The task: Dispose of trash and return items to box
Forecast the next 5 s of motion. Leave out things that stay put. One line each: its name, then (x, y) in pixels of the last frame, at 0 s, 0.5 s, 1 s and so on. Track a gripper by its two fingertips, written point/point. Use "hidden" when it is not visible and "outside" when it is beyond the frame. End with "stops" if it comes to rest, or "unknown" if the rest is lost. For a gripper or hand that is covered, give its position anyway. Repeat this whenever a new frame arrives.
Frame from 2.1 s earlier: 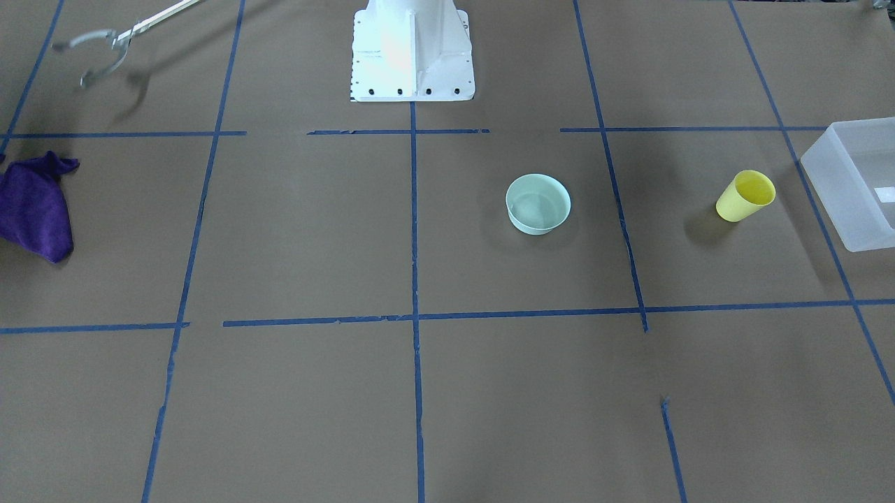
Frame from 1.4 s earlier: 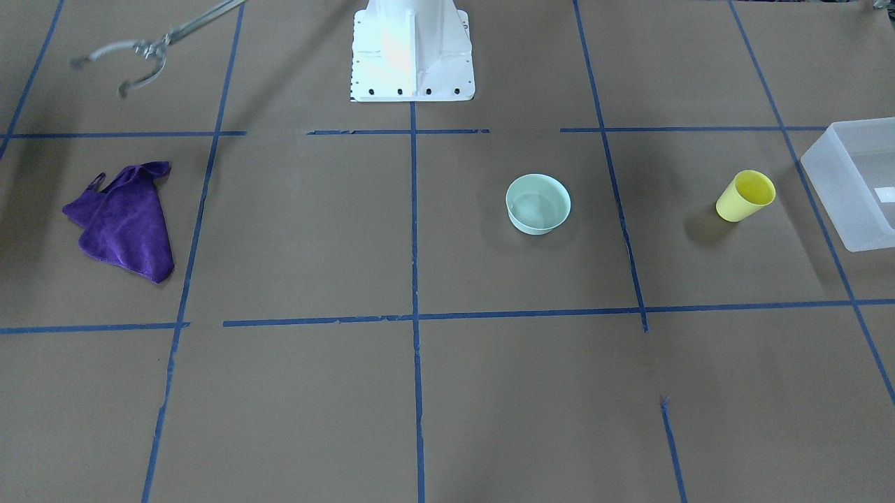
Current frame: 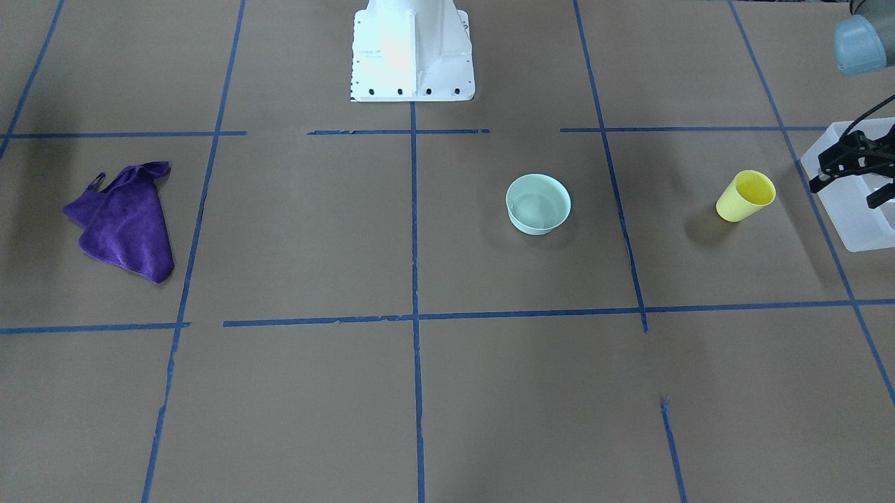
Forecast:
yellow cup: (745, 196) (745, 196) (745, 196) (745, 196) (746, 194) (748, 183) (750, 172) (753, 164) (760, 167) (828, 177) (887, 186)
robot's left gripper: (866, 204)/(813, 190) (814, 199)/(764, 188) (827, 198)/(778, 189) (809, 195)/(762, 187) (789, 195)/(746, 187) (778, 201)/(751, 196) (758, 195)/(757, 194) (776, 166)/(774, 166) (778, 173)/(777, 173) (841, 184)/(839, 184) outside
robot's right gripper: outside outside outside outside outside outside outside outside (43, 188)/outside (106, 181)/(57, 179) (160, 180)/(111, 177)

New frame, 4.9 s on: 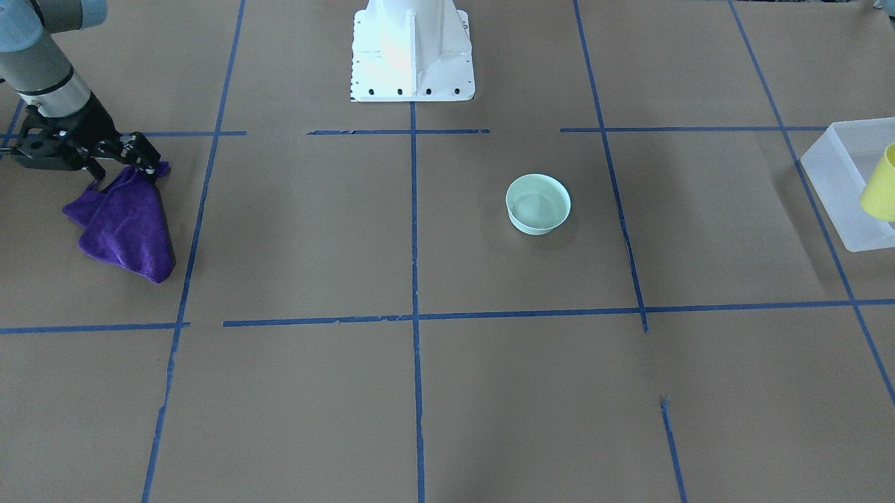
purple cloth: (124, 221) (124, 221) (124, 221) (124, 221) (124, 205) (124, 189) (110, 180) (82, 177) (57, 179) (38, 194) (19, 208)
yellow cup: (887, 186) hidden hidden hidden hidden hidden hidden hidden (884, 169) (878, 172) (871, 176)
robot's left gripper: outside outside outside outside outside outside outside outside outside (893, 169)/(892, 168) outside/(884, 169)
robot's right gripper: (153, 181)/(104, 178) (168, 180)/(120, 177) (159, 183)/(116, 179) (138, 183)/(127, 182) (126, 178)/(125, 178) (104, 158)/(104, 158) (76, 131)/(75, 131) (23, 112)/(22, 112) outside outside outside

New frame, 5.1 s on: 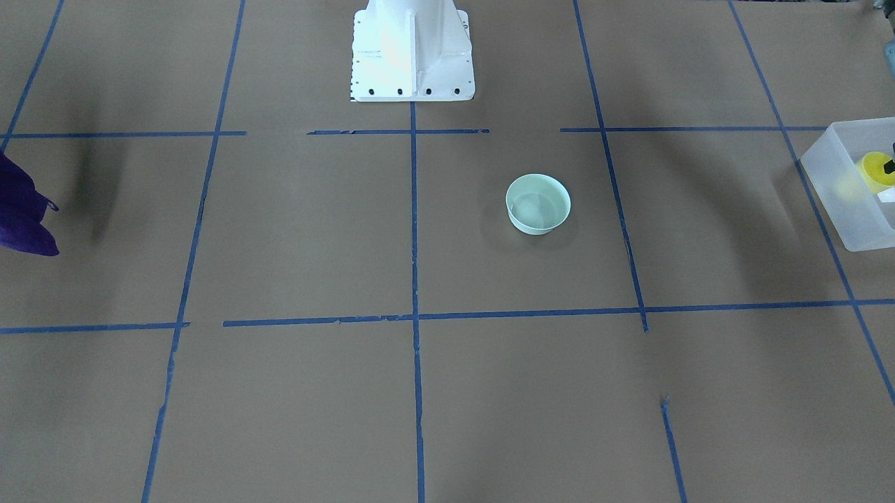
robot's left gripper: outside/(882, 168) outside outside outside (873, 196)/(821, 194) (801, 202)/(754, 199) (701, 195)/(658, 194) (607, 195)/(565, 200) (581, 197)/(540, 206) (574, 201)/(538, 208) (557, 204)/(552, 205)

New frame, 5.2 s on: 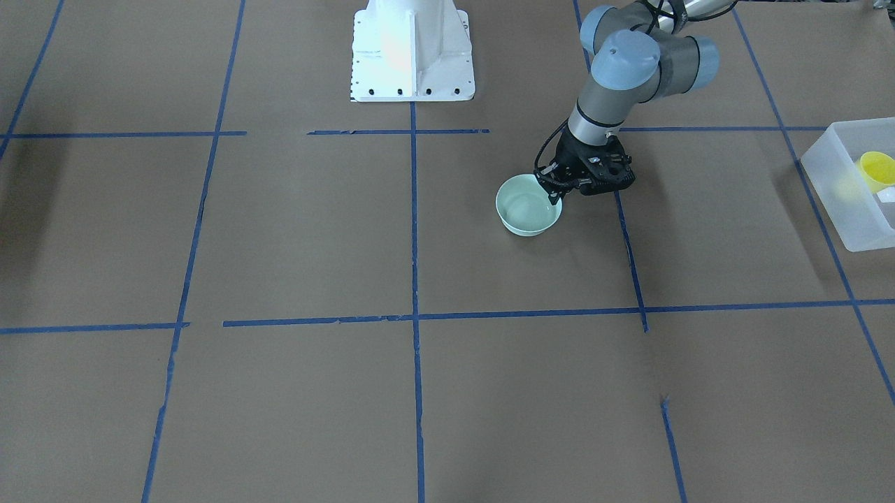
pale green bowl: (529, 205) (576, 201) (668, 211) (784, 227) (870, 236) hidden hidden hidden hidden hidden hidden
robot's left gripper: (555, 198)/(553, 198) (591, 188)/(590, 188) (698, 209)/(696, 209) (828, 228)/(826, 228) outside outside outside outside outside outside outside

